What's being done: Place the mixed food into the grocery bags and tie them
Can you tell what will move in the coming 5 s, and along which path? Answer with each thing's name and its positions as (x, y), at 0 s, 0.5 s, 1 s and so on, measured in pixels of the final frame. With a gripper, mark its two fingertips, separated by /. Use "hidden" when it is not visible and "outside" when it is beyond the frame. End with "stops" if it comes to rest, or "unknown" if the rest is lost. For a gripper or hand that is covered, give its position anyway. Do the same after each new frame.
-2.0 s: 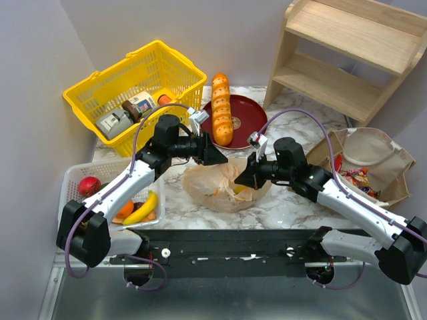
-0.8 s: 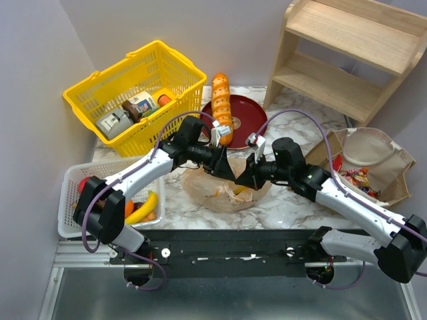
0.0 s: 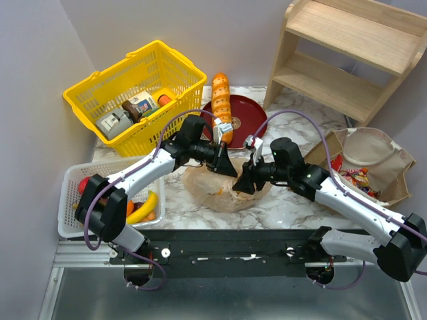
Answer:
robot's left gripper: (237, 175)/(237, 175) (231, 168)/(231, 168) (228, 165)/(228, 165) (227, 165)/(227, 165) (227, 164)/(227, 164) (225, 162)/(225, 162) (225, 159)/(227, 163) (221, 152)/(228, 162) (228, 156)/(228, 156) stops
robot's right gripper: (233, 187)/(238, 181) (242, 162)/(250, 154) (233, 168)/(235, 154) (227, 169)/(231, 159) (223, 166)/(224, 165) (222, 161)/(222, 161) (228, 154)/(228, 154) (229, 155)/(229, 155) (228, 155)/(228, 155) (228, 163)/(239, 152) (250, 144)/(256, 140)

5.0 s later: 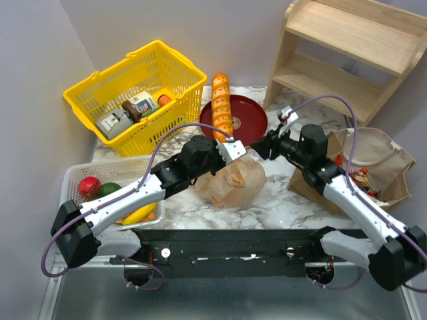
translucent peach plastic bag of food: (230, 182) (231, 183) (229, 184) (228, 185) (226, 185) (224, 184) (223, 181) stops
robot's left gripper: (228, 154)/(228, 154) (226, 156)/(226, 156) (223, 155)/(223, 155) (223, 159)/(223, 159) (223, 159)/(223, 159) (212, 146)/(225, 161) (206, 143)/(217, 151) (205, 159)/(215, 164) (211, 152)/(220, 157) (210, 150)/(218, 155) (214, 147)/(217, 149)
robot's right gripper: (250, 144)/(256, 140) (226, 148)/(227, 143) (223, 174)/(222, 166) (219, 173)/(220, 162) (218, 164)/(218, 163) stops

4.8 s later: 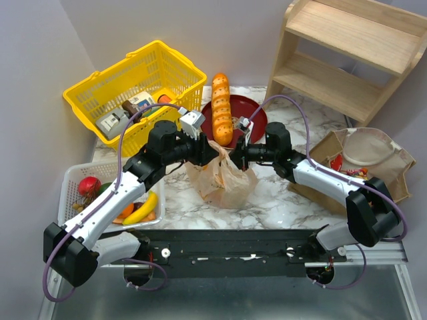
translucent peach plastic bag of food: (222, 178) (222, 177) (223, 175) (224, 170) (226, 166) (227, 165) (227, 164) (229, 166) stops
robot's left gripper: (211, 148)/(218, 152) (215, 148)/(215, 148) (208, 155)/(208, 155) (200, 158)/(200, 158) (196, 158)/(196, 158) (187, 168)/(187, 168) (184, 169)/(184, 169) (177, 160)/(190, 164) (190, 163)/(204, 173) (194, 170)/(206, 179) (201, 177)/(202, 178)
robot's right gripper: (219, 164)/(219, 164) (219, 164)/(219, 164) (227, 156)/(227, 156) (243, 150)/(243, 150) (256, 147)/(256, 147) (266, 152)/(266, 152) (266, 153)/(266, 153) (269, 148)/(278, 147) (256, 147)/(268, 152) (253, 152)/(263, 161) (252, 151)/(255, 154)

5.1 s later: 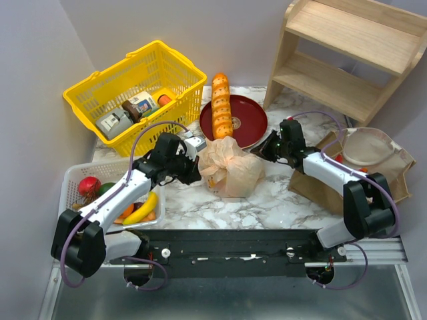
translucent peach plastic bag of food: (230, 167) (230, 159) (236, 166) (238, 170) (238, 167) (237, 149) (257, 143) (307, 154) (358, 164) (366, 170) (366, 174)
robot's left gripper: (201, 178)/(201, 178) (200, 164)/(200, 164) (202, 169)/(203, 169) (177, 136)/(196, 143) (173, 119)/(192, 121) (170, 123)/(189, 125) (166, 124)/(186, 126) (173, 126)/(193, 131) (179, 128)/(199, 134) stops
robot's right gripper: (253, 151)/(253, 151) (266, 143)/(266, 143) (272, 148)/(272, 148) (258, 134)/(277, 131) (224, 164)/(240, 150) (232, 168)/(234, 166) (296, 93)/(296, 93) (378, 136)/(378, 136) (352, 158)/(352, 158) (342, 170)/(342, 170) (334, 157)/(354, 172)

